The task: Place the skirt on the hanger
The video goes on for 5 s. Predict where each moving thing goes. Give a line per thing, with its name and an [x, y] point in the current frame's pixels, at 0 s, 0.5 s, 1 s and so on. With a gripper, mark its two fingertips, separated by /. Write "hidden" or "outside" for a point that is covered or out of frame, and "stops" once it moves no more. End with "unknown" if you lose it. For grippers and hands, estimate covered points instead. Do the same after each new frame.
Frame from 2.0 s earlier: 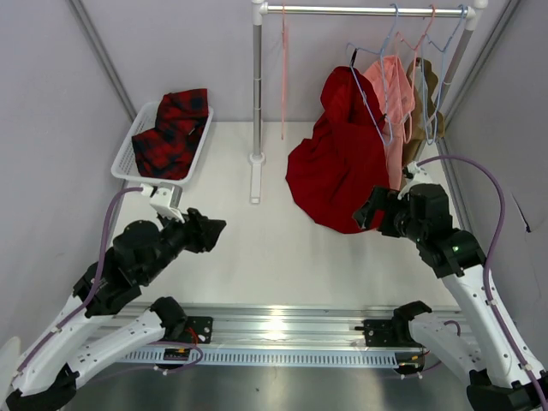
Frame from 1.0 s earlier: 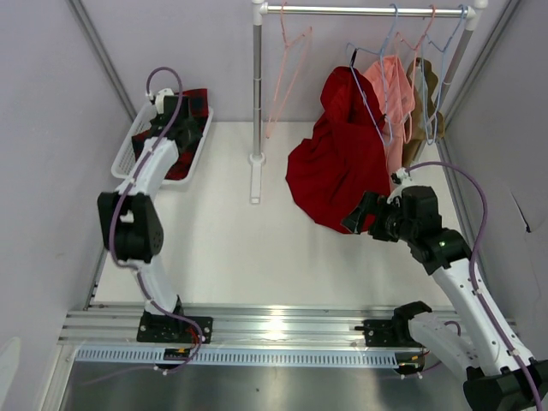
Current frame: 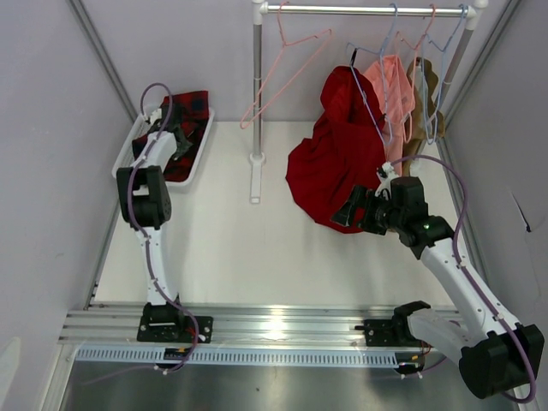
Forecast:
red and dark plaid skirt: [173, 139] [188, 149] [193, 147] [173, 152] [172, 171] [226, 192] [237, 194] [245, 194] [275, 194] [298, 218] [301, 233]
white plastic basket: [164, 146] [182, 158] [192, 166] stops
robot's left gripper: [181, 156]/[181, 156] [191, 147]/[191, 147] [170, 111]/[170, 111] [147, 65]/[147, 65] [154, 72]/[154, 72] [237, 110]/[237, 110] [248, 113]/[248, 113] [247, 114]/[247, 114] [213, 97]/[213, 97] [257, 161]/[257, 161] [253, 207]/[253, 207]
robot's right gripper: [333, 218]/[355, 223] [332, 217]/[353, 222] [330, 216]/[351, 221] [329, 210]/[350, 214] [324, 209]/[345, 212] [312, 200]/[331, 197] [289, 218]/[313, 215] [292, 204]/[292, 204] [325, 141]/[325, 141] [349, 154]/[349, 154] [341, 215]/[341, 215]

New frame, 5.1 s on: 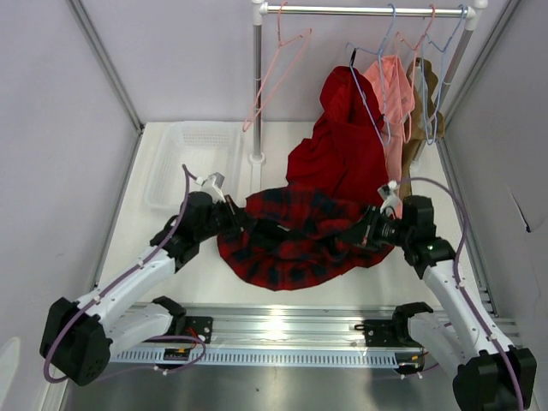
robot's left gripper: [254, 220]/[254, 220] [254, 229]/[259, 227] [250, 243]/[265, 242] [234, 247]/[253, 246] [240, 248]/[260, 249] [237, 246]/[253, 246] [258, 232]/[258, 232] [264, 205]/[264, 205] [256, 218]/[256, 218] [261, 255]/[261, 255] [245, 245]/[255, 243]
robot's right gripper: [338, 236]/[338, 236] [339, 249]/[345, 252] [341, 254]/[344, 255] [345, 239]/[347, 240] [345, 239]/[347, 240] [344, 240]/[346, 240] [346, 229]/[346, 229] [349, 189]/[349, 189] [351, 203]/[351, 203] [340, 254]/[348, 258] [345, 247]/[360, 254]

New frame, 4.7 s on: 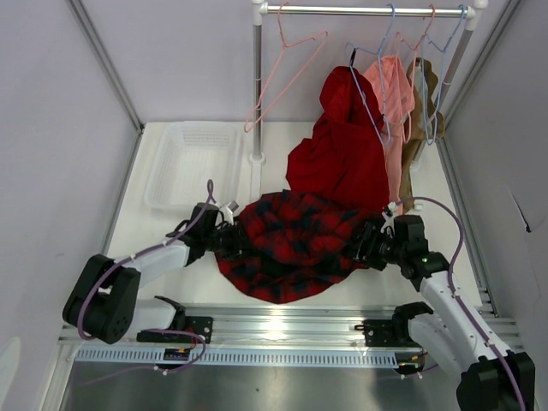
robot's left gripper: [256, 256]/[258, 256] [244, 243]/[254, 242] [243, 245]/[253, 246] [241, 238]/[252, 238] [232, 183]/[245, 185] [222, 122]/[237, 119] [241, 117]/[256, 114] [250, 116]/[263, 112] [252, 131]/[265, 128] stops
robot's right gripper: [342, 253]/[354, 258] [346, 245]/[361, 251] [348, 244]/[362, 249] [349, 238]/[360, 241] [344, 223]/[355, 225] [334, 195]/[346, 196] [316, 113]/[331, 114] [272, 66]/[295, 64] [289, 72]/[300, 71] [291, 72]/[300, 70] [282, 75]/[291, 72]

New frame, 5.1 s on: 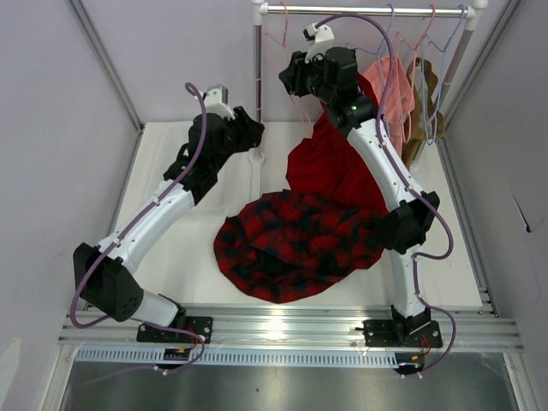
pink wire hanger: [289, 73] [292, 68] [302, 63] [317, 84] [333, 180] [332, 261] [329, 275] [324, 273] [318, 268] [313, 267] [312, 268]
robot's left gripper: [249, 129]/[262, 126] [242, 124]/[255, 121] [238, 127]/[251, 126] [233, 138]/[245, 137] [227, 207]/[235, 207] [219, 255]/[230, 253] [229, 266]/[239, 264] [236, 267]/[244, 266] [238, 267]/[243, 266] stops
robot's right gripper: [281, 76]/[289, 73] [286, 71]/[286, 71] [299, 64]/[299, 64] [314, 83]/[314, 83] [339, 181]/[339, 181] [335, 264]/[335, 264] [332, 283]/[332, 283] [328, 278]/[328, 278] [321, 272]/[321, 272] [317, 272]/[317, 272] [315, 272]/[315, 272]

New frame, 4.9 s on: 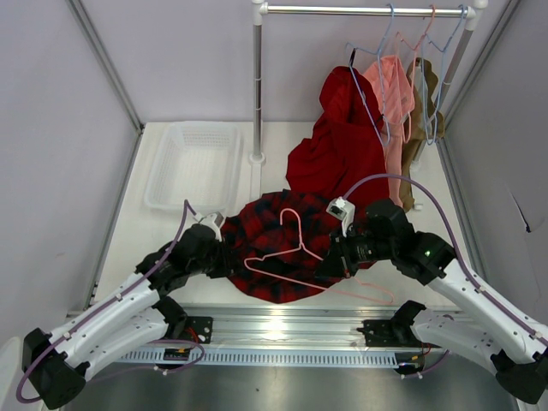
pink wire hanger: [312, 268] [310, 267] [307, 266] [302, 265] [290, 262] [284, 263] [281, 264] [280, 265] [280, 265] [279, 264] [276, 261]
robot's left gripper: [240, 267]/[241, 267] [242, 268]/[242, 268] [243, 264]/[243, 264] [244, 262]/[244, 262] [246, 258]/[246, 258] [244, 259]/[244, 259] [240, 248]/[250, 250] [260, 238]/[272, 241] [272, 236]/[283, 238] [279, 239]/[279, 239] [275, 237]/[275, 237]
robot's right gripper: [315, 272]/[315, 272] [315, 271]/[315, 271] [313, 271]/[313, 271] [307, 270]/[307, 270] [297, 265]/[297, 265] [290, 264]/[290, 264] [288, 268]/[288, 268] [287, 268]/[287, 268] [286, 268]/[286, 268] [287, 266]/[288, 266] [301, 256]/[314, 249]

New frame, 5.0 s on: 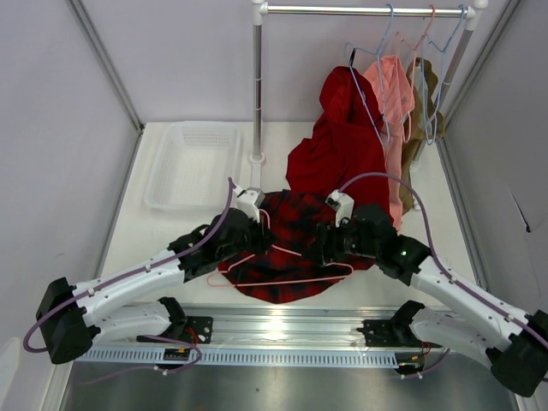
pink wire hanger: [276, 260] [275, 262] [275, 264] [275, 265] [276, 265] [276, 265] [275, 261] [269, 255] [265, 252] stops
robot's left gripper: [275, 237]/[275, 237] [276, 239]/[276, 239] [277, 242]/[277, 242] [277, 243]/[277, 243] [279, 243]/[279, 243] [279, 243]/[279, 243] [280, 239]/[280, 239] [268, 230]/[268, 230] [263, 226]/[263, 226] stops
robot's right gripper: [303, 253]/[317, 247] [331, 251]/[335, 250] [335, 256]/[340, 255] [337, 255]/[343, 254] [334, 262]/[340, 261] [332, 261]/[338, 261] [341, 254]/[341, 254] [343, 254]/[343, 254] [345, 255]/[345, 255] [345, 255]/[345, 255] [342, 251]/[342, 251]

